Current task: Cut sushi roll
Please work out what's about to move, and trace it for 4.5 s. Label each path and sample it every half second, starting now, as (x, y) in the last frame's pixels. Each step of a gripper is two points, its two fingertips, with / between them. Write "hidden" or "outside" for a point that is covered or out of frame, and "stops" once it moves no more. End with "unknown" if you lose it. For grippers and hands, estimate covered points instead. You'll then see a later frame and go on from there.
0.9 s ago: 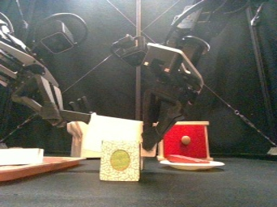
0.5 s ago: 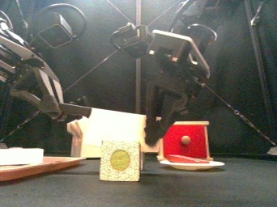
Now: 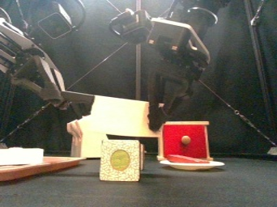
wooden toy cleaver with black handle: (118, 113) (110, 108) (108, 115) (107, 118) (106, 117) (106, 116) (106, 121) (108, 136) (106, 144) (103, 148)
left gripper: (62, 104)/(68, 106) (50, 99)/(56, 101) (45, 108)/(52, 110) (42, 111)/(49, 113) (40, 108)/(47, 111) (41, 104)/(48, 107) (39, 111)/(46, 114) (37, 131)/(45, 133) (32, 139)/(40, 140) (25, 143)/(35, 143)
right gripper: (153, 131)/(156, 130) (146, 125)/(149, 124) (145, 131)/(149, 130) (145, 134)/(149, 132) (146, 135)/(149, 133) (145, 137)/(149, 135) (146, 140)/(149, 138) (149, 153)/(152, 151) (149, 160)/(152, 157) (147, 165)/(151, 162)

